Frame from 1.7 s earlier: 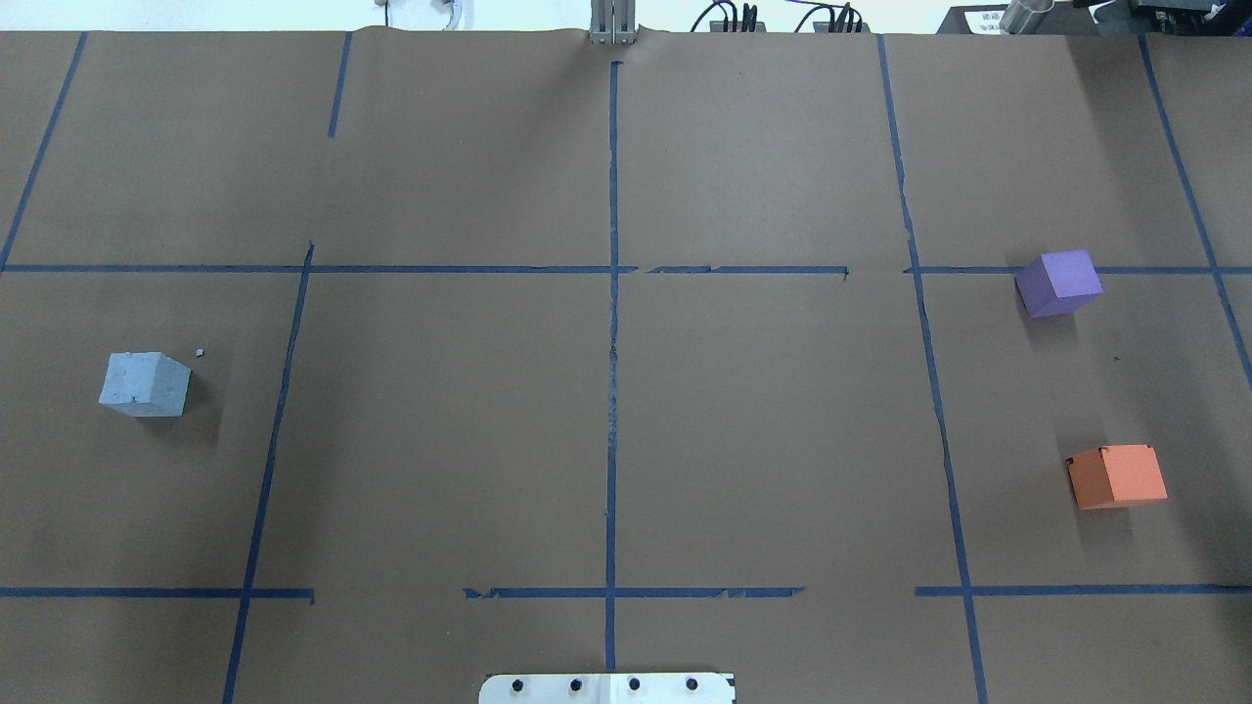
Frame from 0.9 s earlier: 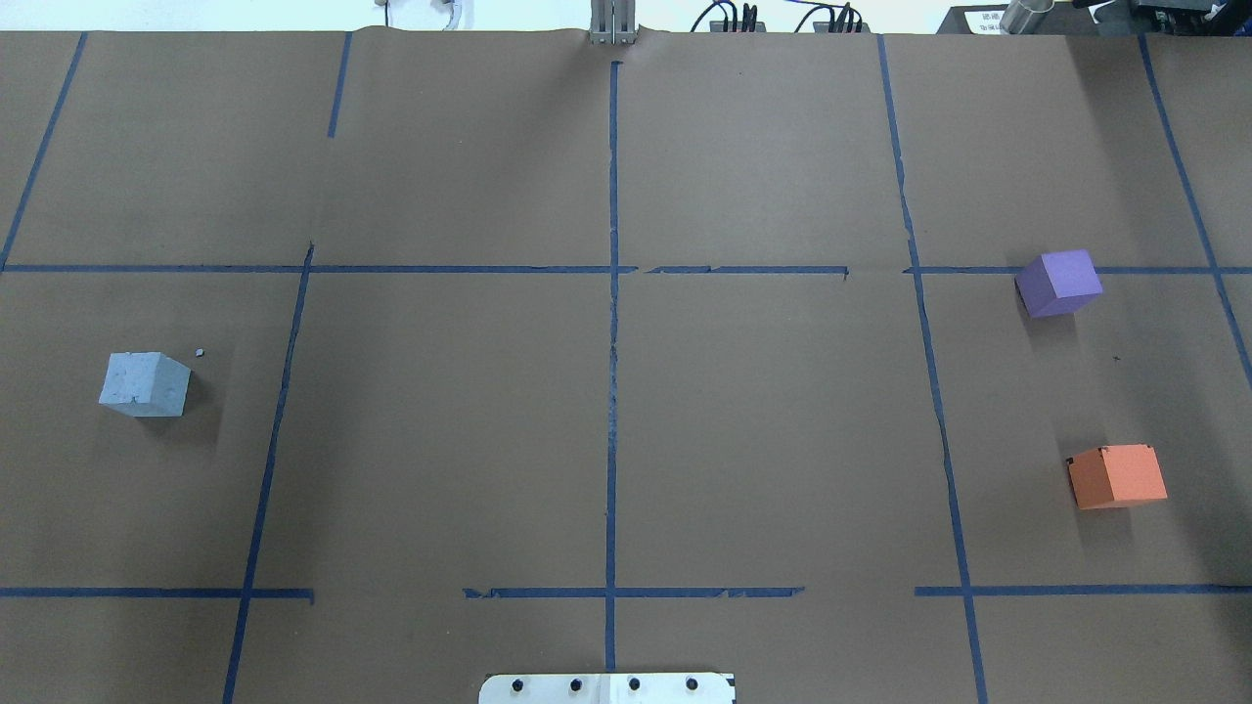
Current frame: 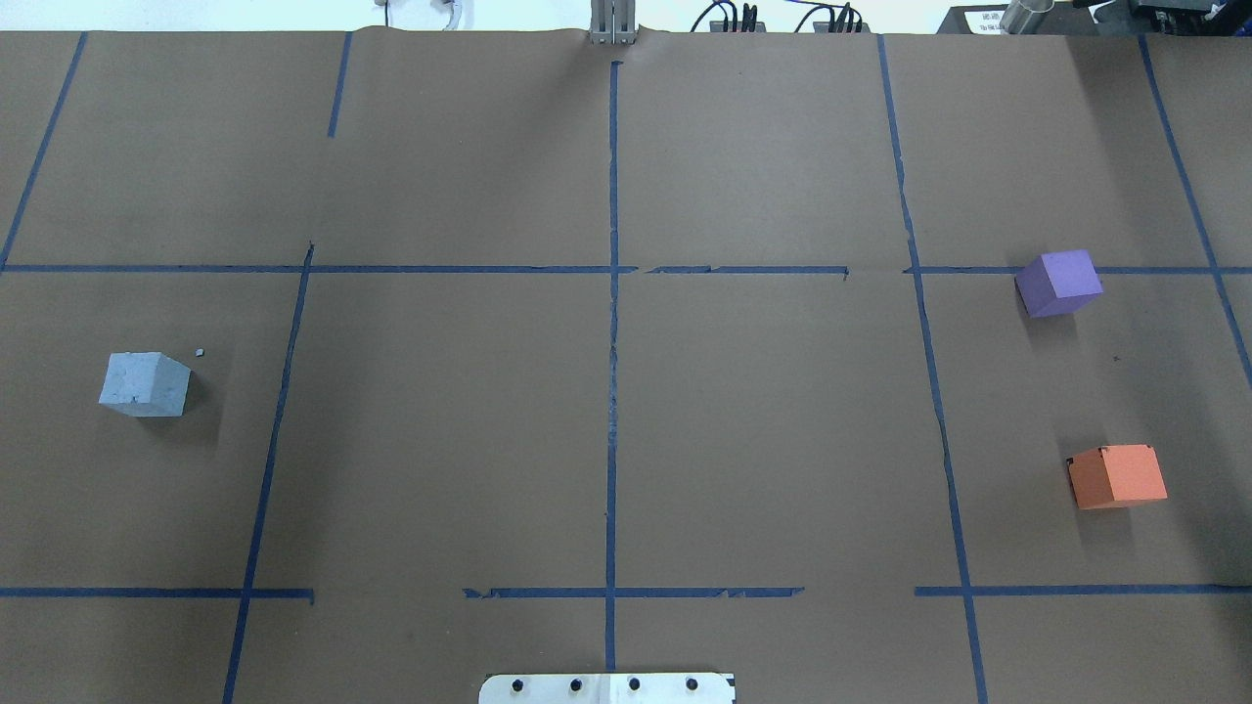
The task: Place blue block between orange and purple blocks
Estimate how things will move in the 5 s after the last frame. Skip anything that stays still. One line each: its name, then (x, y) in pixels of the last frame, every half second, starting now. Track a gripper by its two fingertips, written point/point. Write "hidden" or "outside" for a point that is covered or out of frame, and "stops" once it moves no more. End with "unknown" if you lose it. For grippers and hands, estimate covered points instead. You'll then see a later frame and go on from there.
light blue block: (145, 383) (145, 383) (145, 383) (145, 383) (145, 383) (145, 383) (186, 370) (328, 363) (509, 358) (615, 362) (616, 364)
robot's left gripper: outside outside outside outside (39, 341)/(112, 350) (118, 380)/(187, 385) (148, 381)/(205, 386) (320, 310)/(360, 312) (546, 346)/(589, 349) (597, 361)/(636, 362) (586, 362)/(648, 365)
robot's right gripper: outside outside outside outside outside outside outside outside outside outside (1230, 333)/outside

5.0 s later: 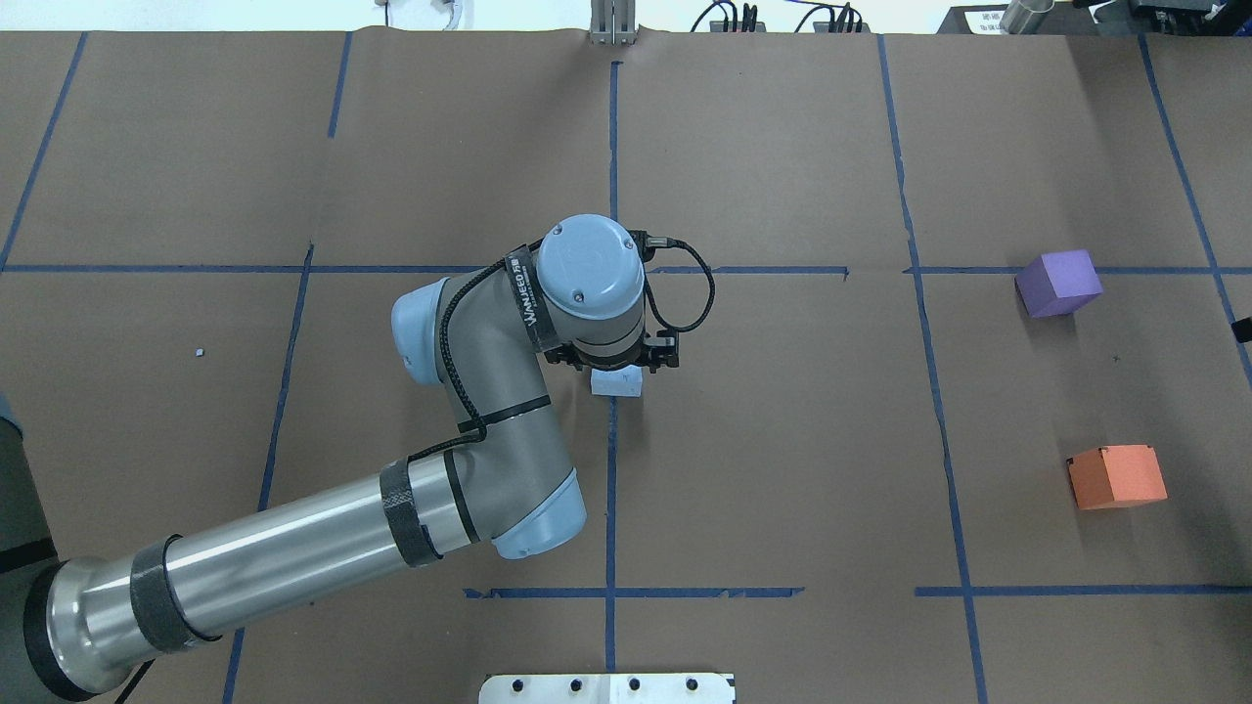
light blue block: (616, 364) (616, 364) (616, 364) (616, 364) (616, 364) (617, 364) (620, 360) (689, 343) (875, 350) (1056, 375) (1064, 373)
robot's left gripper: (586, 362)/(648, 365) (547, 340)/(621, 342) (399, 347)/(479, 350) (299, 364)/(380, 373) stops
robot's right gripper: (1230, 333)/outside (1023, 298)/(1089, 310) (748, 322)/(821, 345) (595, 334)/(670, 353) (587, 350)/(661, 357) (588, 366)/(659, 370) (594, 364)/(642, 368) (646, 340)/(688, 344) (897, 341)/(940, 344) (1027, 378)/(1071, 377) (1056, 378)/(1100, 379)

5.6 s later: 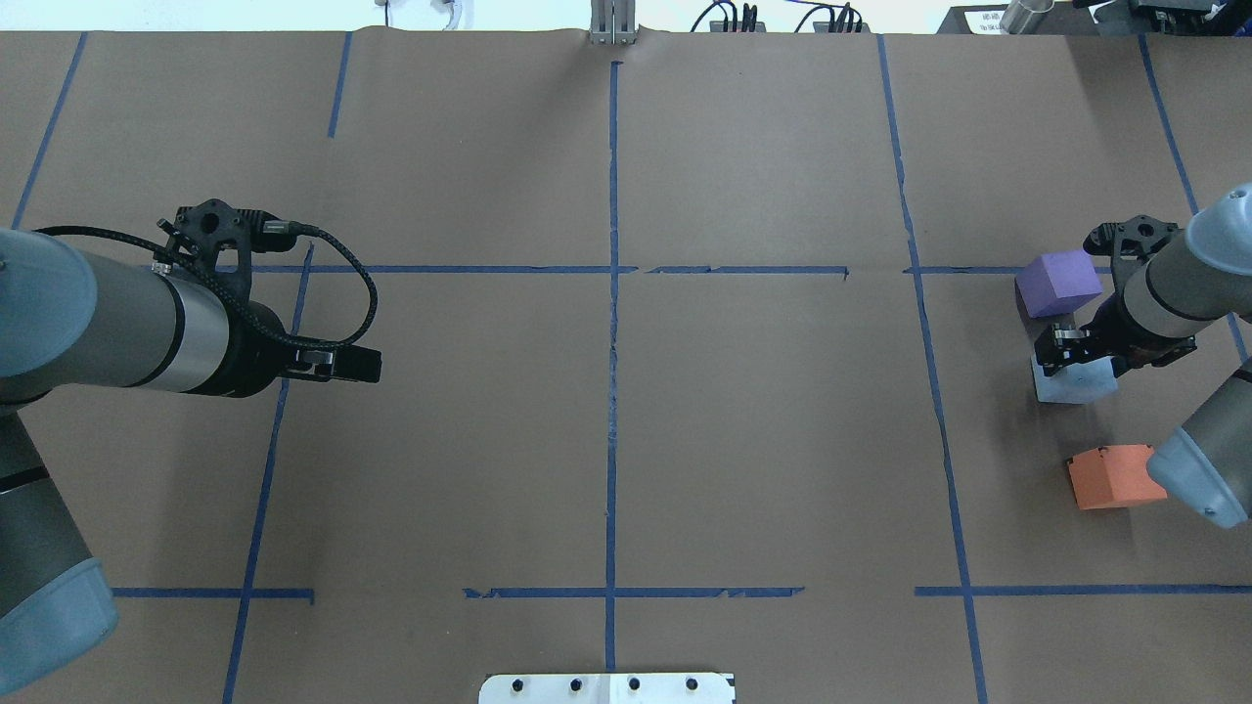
robot's left gripper: (295, 362)/(376, 370) (290, 360)/(372, 368) (195, 331)/(277, 353) outside/(58, 309) outside outside outside outside outside outside outside
robot's right gripper: (1048, 371)/(1100, 371) (1061, 341)/(1140, 344) (1229, 273)/outside outside outside outside outside outside outside outside outside

